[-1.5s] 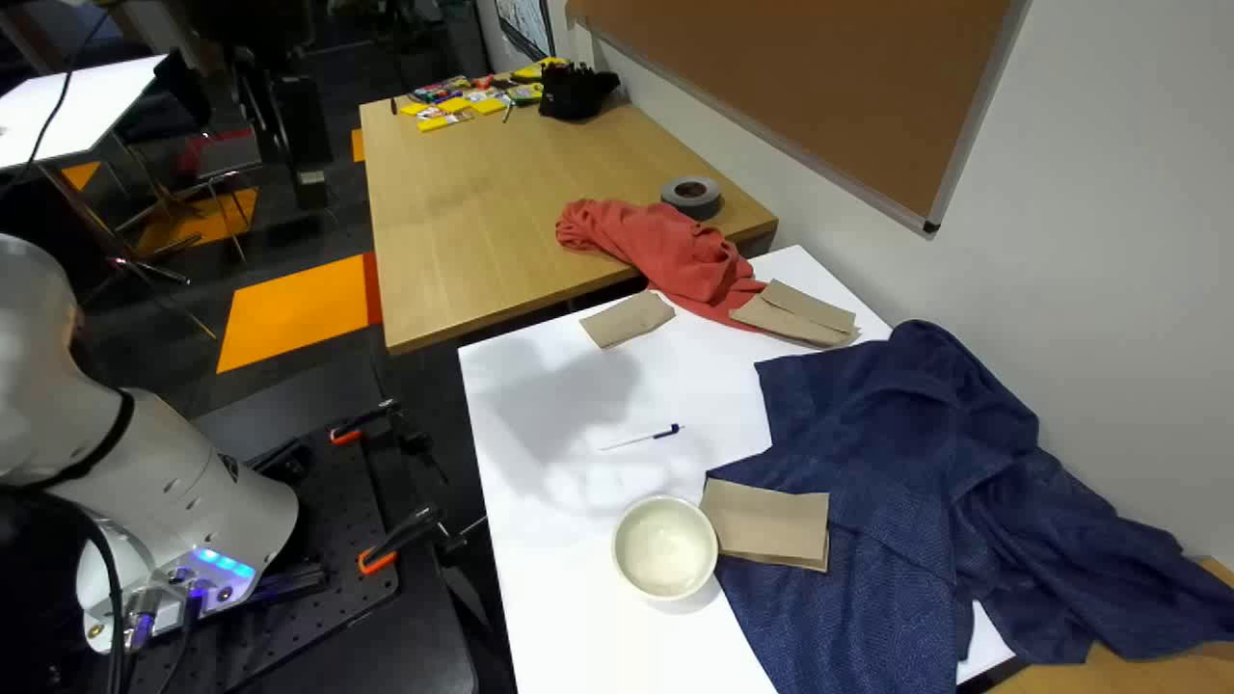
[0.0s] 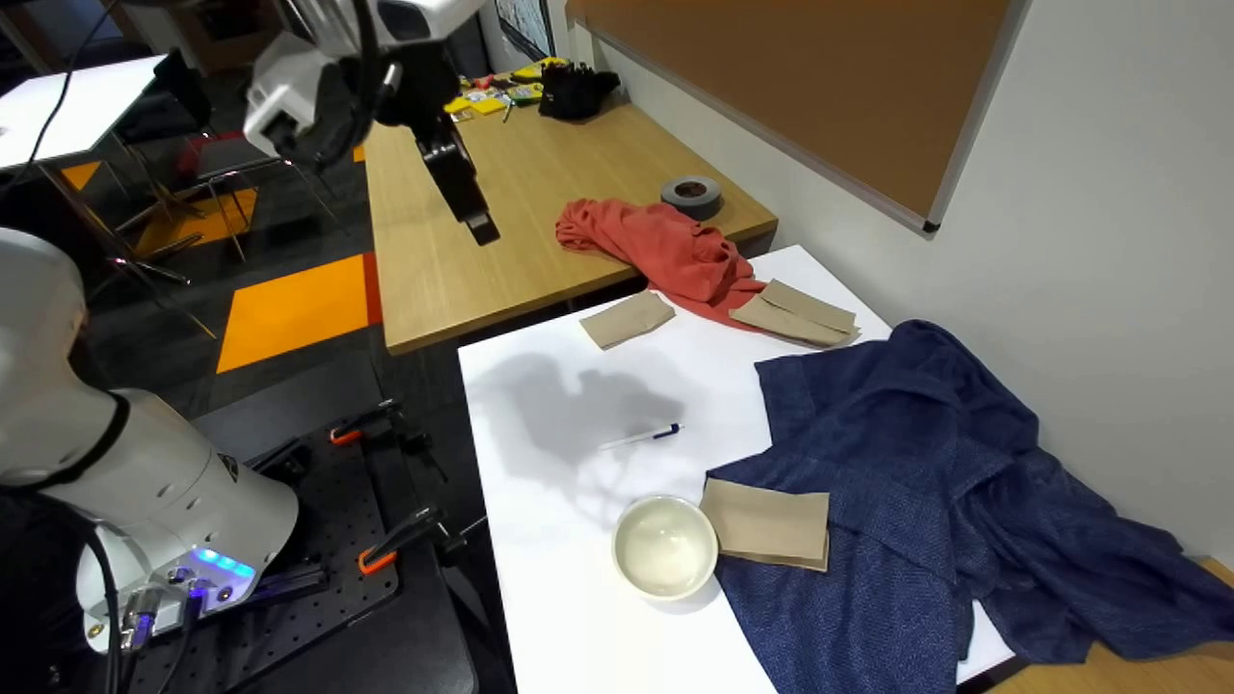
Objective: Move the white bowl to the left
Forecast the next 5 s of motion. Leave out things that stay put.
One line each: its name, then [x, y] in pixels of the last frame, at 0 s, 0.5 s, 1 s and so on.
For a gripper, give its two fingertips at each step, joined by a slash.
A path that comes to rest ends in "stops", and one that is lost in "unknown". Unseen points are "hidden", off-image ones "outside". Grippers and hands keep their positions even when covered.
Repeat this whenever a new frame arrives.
gripper: [491, 235]/[470, 190] [564, 321]/[553, 268] [594, 403]/[596, 345] [597, 415]/[600, 356] [614, 443]/[621, 384] [638, 481]/[645, 427] [658, 504]/[663, 452] [667, 524]/[675, 472] [678, 528]/[684, 494] [683, 516]/[684, 510] [679, 501]/[680, 496]

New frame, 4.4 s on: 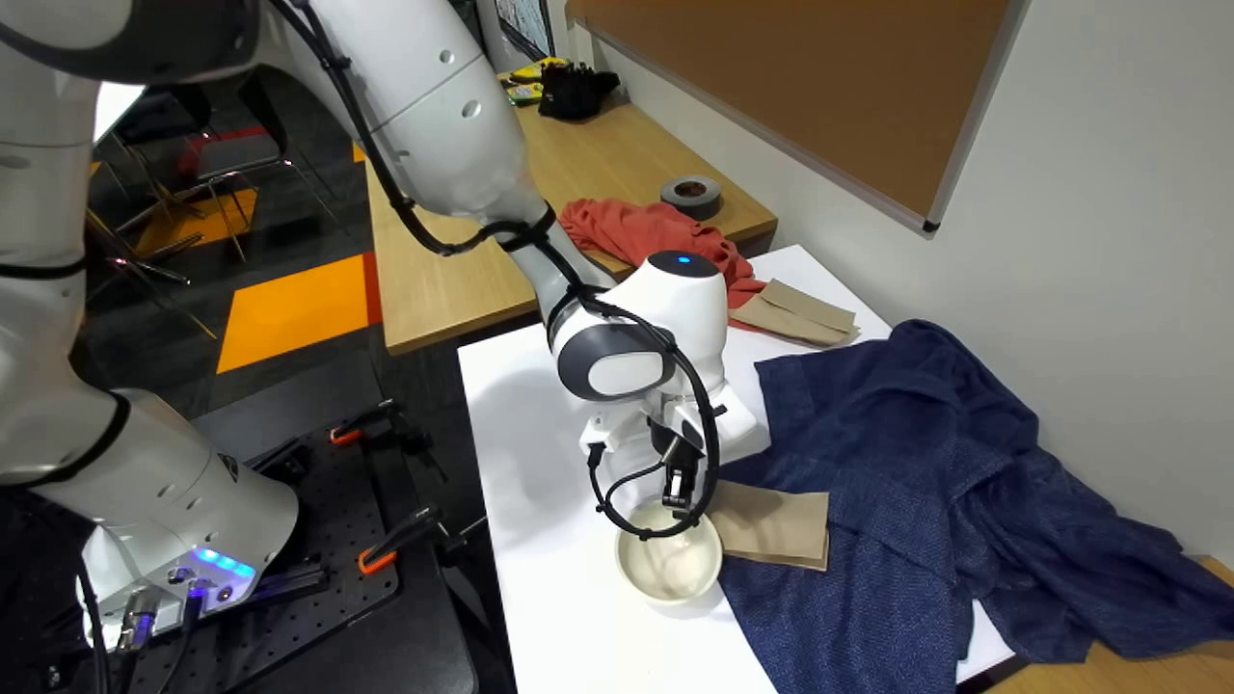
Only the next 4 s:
white bowl: [669, 553] [675, 546] [658, 499] [632, 453] [604, 409] [581, 377] [567, 360] stops
gripper: [683, 517]/[684, 508] [681, 508]/[682, 503] [664, 462]/[664, 457] [632, 419]/[631, 414] [595, 382]/[594, 379] [566, 354]/[563, 352] [547, 342]/[544, 341] stops

